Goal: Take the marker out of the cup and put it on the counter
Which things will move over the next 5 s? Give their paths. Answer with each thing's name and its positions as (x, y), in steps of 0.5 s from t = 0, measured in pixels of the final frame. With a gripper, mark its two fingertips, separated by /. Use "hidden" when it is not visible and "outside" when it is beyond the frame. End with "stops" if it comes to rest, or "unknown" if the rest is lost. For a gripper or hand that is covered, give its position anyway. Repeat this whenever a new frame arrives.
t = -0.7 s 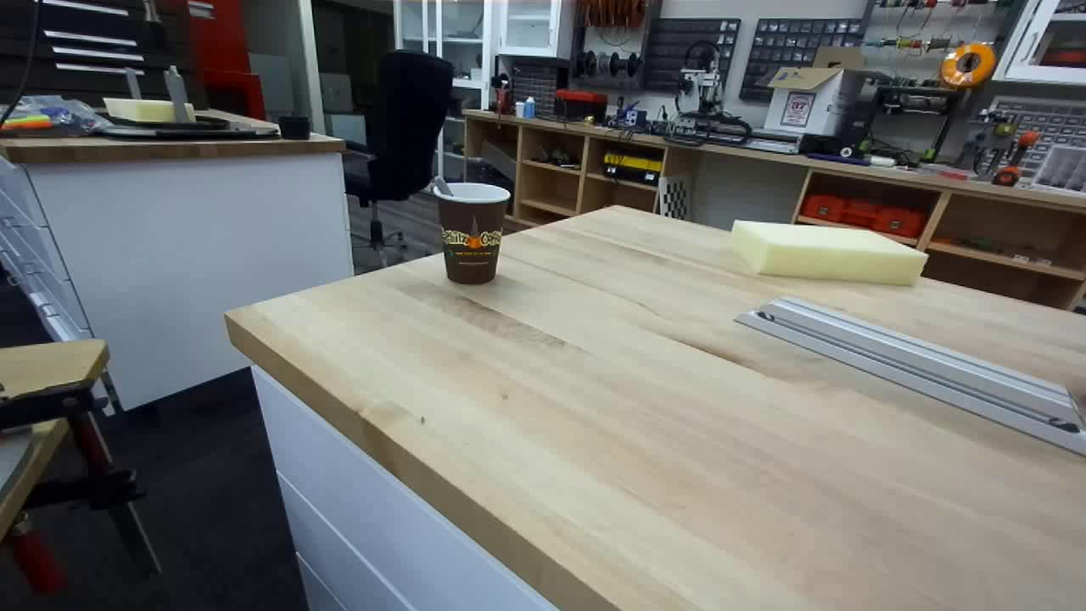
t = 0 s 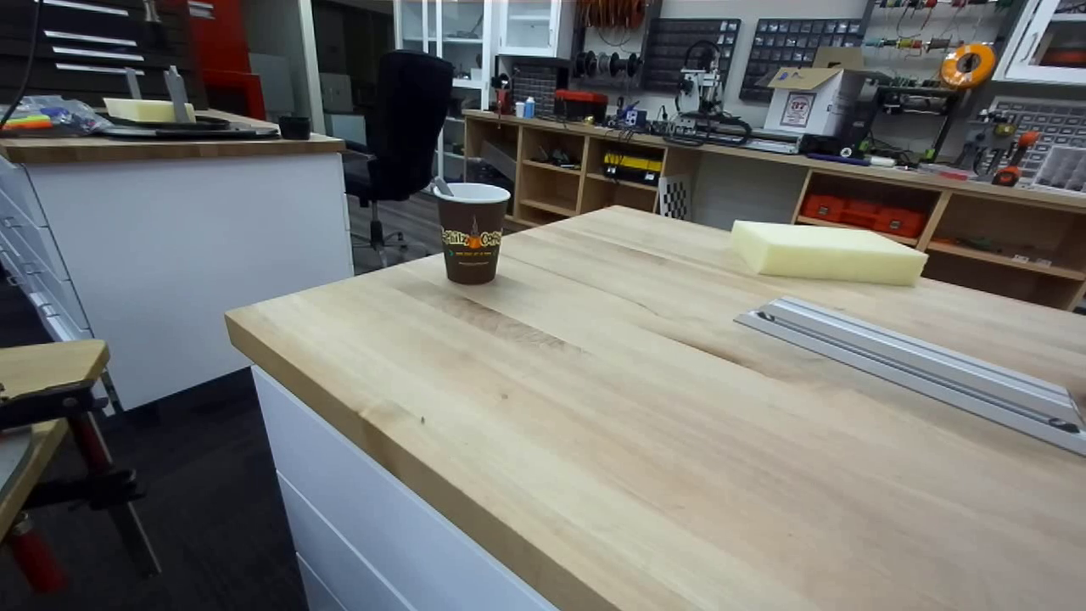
black robot gripper: outside outside (346, 16)/(398, 34) (334, 61)/(387, 85) (340, 125)/(396, 148) (354, 159)/(412, 181) (367, 161)/(428, 181) (386, 139)/(456, 152) (399, 180)/(468, 187) (413, 188)/(475, 193) (425, 189)/(469, 193)

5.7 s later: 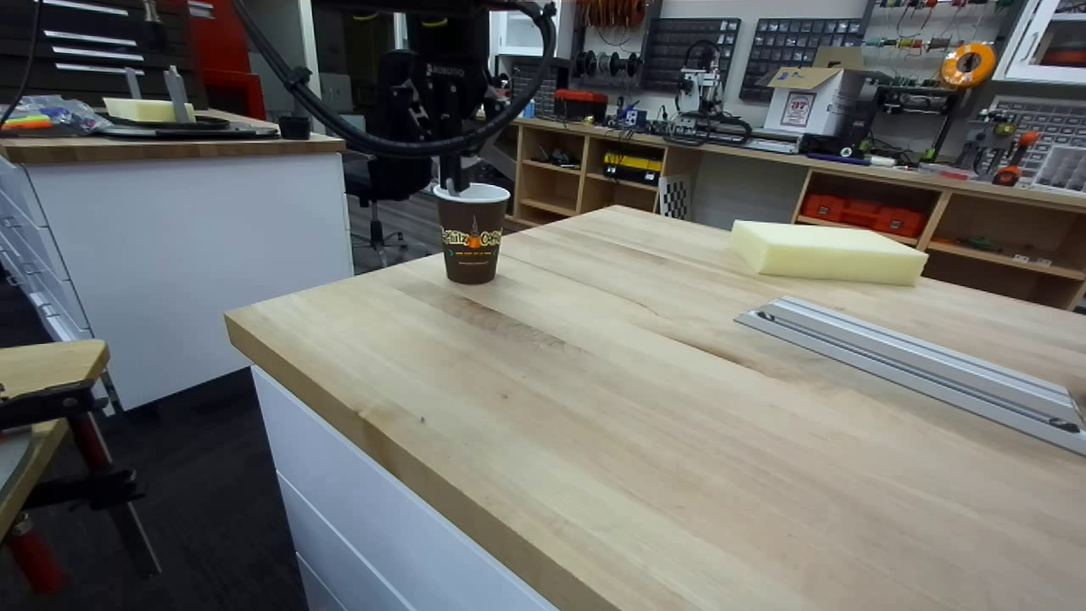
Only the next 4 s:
gray marker with black cap: (467, 227) (469, 222) (483, 198) (506, 165) (560, 160) (614, 155) (635, 175) (567, 264) (500, 353)
black robot gripper: (443, 190)/(458, 192) (445, 185)/(461, 186) (459, 160)/(477, 162) (483, 124)/(502, 124) (532, 109)/(551, 108) (580, 93)/(600, 92) (615, 85)/(642, 83) (612, 98)/(664, 96) (610, 110)/(686, 109)

